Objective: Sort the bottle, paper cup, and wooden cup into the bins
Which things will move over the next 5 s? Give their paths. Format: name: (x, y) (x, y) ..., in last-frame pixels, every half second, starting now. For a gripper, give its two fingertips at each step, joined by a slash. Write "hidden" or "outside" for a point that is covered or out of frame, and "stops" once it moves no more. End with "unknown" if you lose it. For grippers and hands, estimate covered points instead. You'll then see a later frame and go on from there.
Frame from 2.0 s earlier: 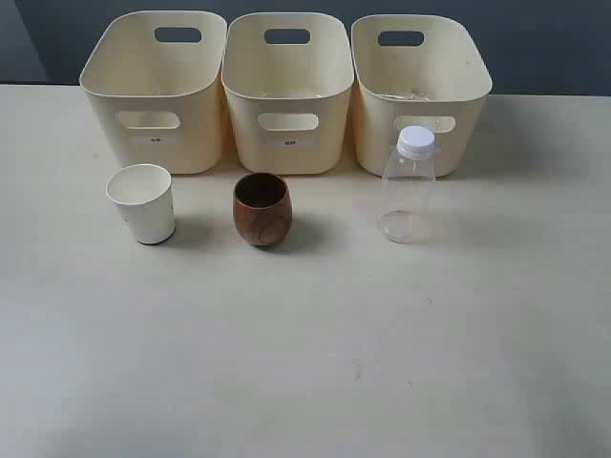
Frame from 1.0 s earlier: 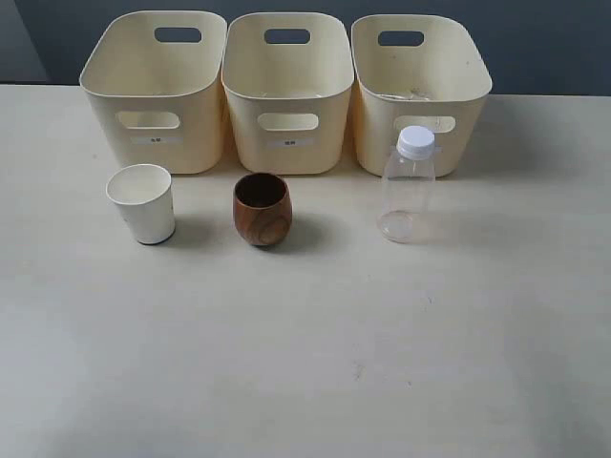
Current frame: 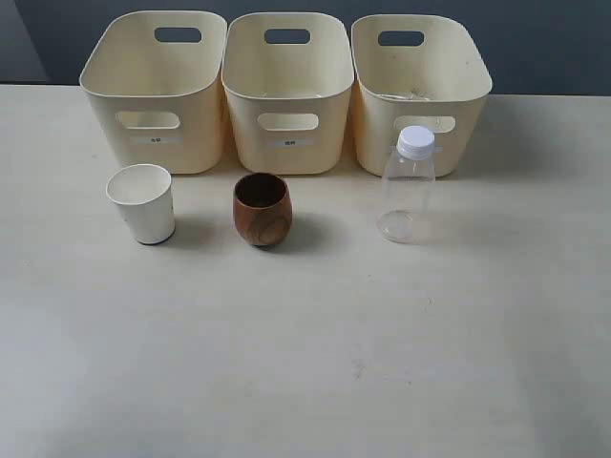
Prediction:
robot's right gripper: outside outside outside outside (483, 123)/(483, 123) (460, 89)/(460, 89) (429, 134)/(429, 134) (417, 173)/(417, 173) (426, 202)/(426, 202) (435, 205)/(435, 205) (439, 207)/(439, 207)

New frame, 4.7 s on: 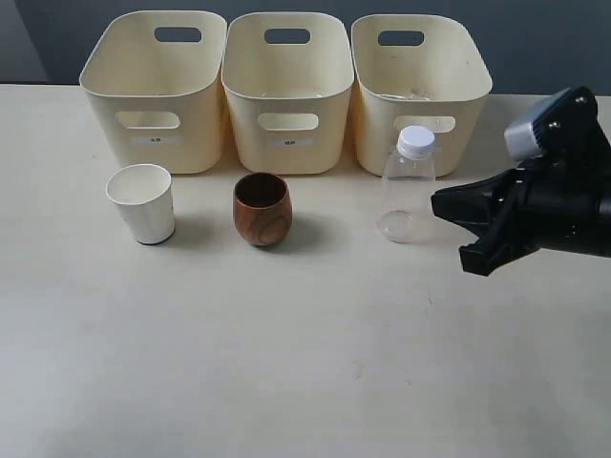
robot's right gripper: (436, 201)/(436, 201) (445, 219)/(445, 219) (446, 219)/(446, 219) (435, 235)/(435, 235) (418, 258)/(418, 258) (456, 264)/(456, 264) (419, 264)/(419, 264) (405, 273)/(405, 273) (385, 246)/(385, 246) (417, 202)/(417, 202) (450, 165)/(450, 165)

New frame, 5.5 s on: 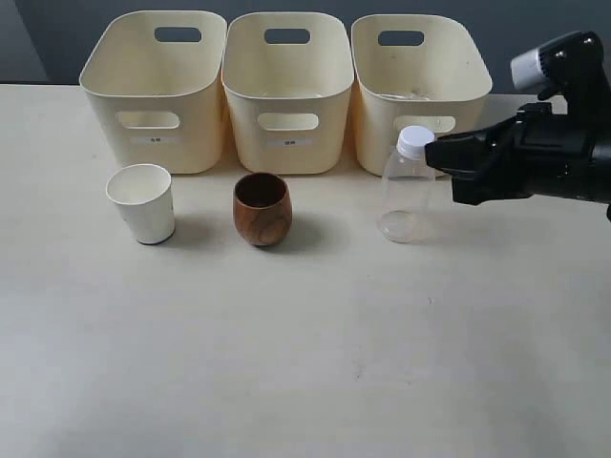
clear plastic bottle with white cap: (407, 185) (407, 185) (404, 185) (402, 185) (402, 166) (412, 68) (425, 35) (410, 74) (408, 101) (420, 106) hidden
robot's right gripper: (429, 152)/(438, 147) (422, 142)/(457, 124) (394, 147)/(439, 130) (379, 156)/(425, 140) (388, 148)/(417, 139) (412, 8)/(449, 1) outside (408, 10)/(464, 7) (348, 19)/(395, 23) (291, 76)/(327, 83) (251, 132)/(298, 130)

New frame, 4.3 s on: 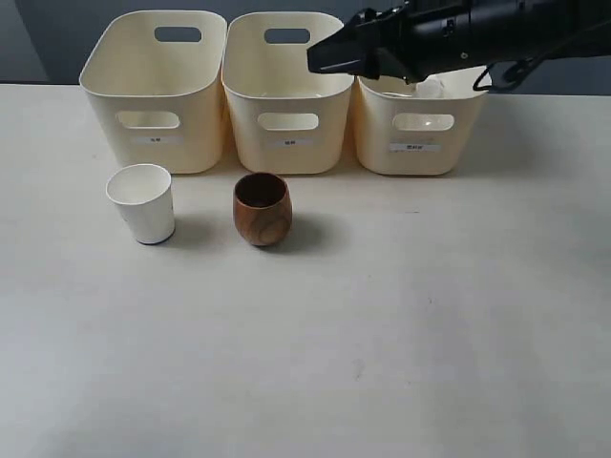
brown wooden cup: (263, 209) (263, 209) (263, 209) (263, 209) (263, 209) (263, 209) (259, 212) (208, 140) (180, 90) (158, 52) (136, 36)
robot's right gripper: (309, 61)/(346, 64) (253, 114)/(293, 117) (246, 144)/(298, 141) (245, 171)/(297, 172) (252, 178)/(303, 180) (259, 197)/(309, 200) (283, 203)/(288, 203) (246, 144)/(251, 144) (189, 59)/(196, 59) (192, 43)/(199, 44) (164, 29)/(170, 29)

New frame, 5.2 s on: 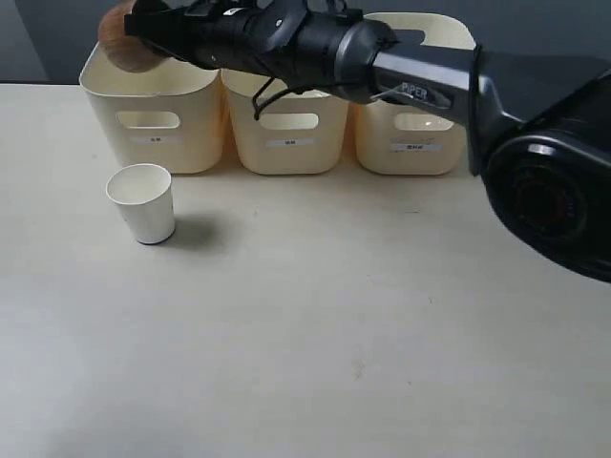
brown wooden cup: (136, 36) (160, 58) (184, 79) (185, 101) stops
white paper cup: (142, 203) (142, 203) (142, 203) (142, 203) (142, 203) (142, 203) (142, 203) (141, 205) (139, 208) (159, 203) (180, 187)
robot's right gripper: (169, 31)/(175, 32) (181, 31)/(186, 32) (151, 45)/(194, 46) (106, 109)/(153, 106) (136, 137)/(182, 135) (145, 172)/(188, 173) (134, 184)/(178, 186) (135, 188)/(178, 188) (159, 191)/(161, 191) (170, 196)/(171, 196) (193, 164)/(195, 164)

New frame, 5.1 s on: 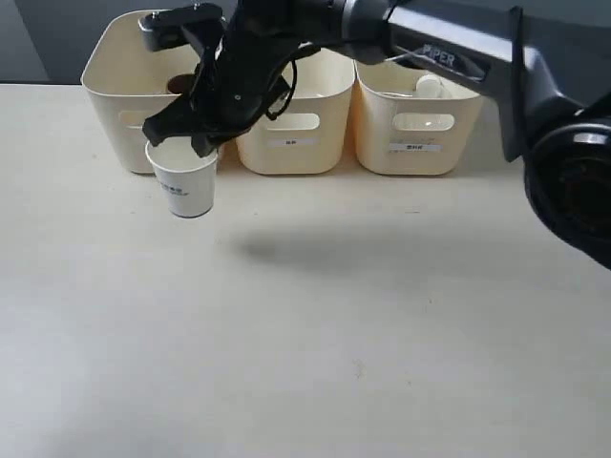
white paper cup: (185, 176) (241, 81) (271, 54) (291, 65) (296, 108) stops
robot's right gripper: (198, 150)/(199, 149) (257, 48)/(259, 48) outside (288, 31)/(325, 22) (315, 50)/(352, 38) outside outside outside outside outside outside

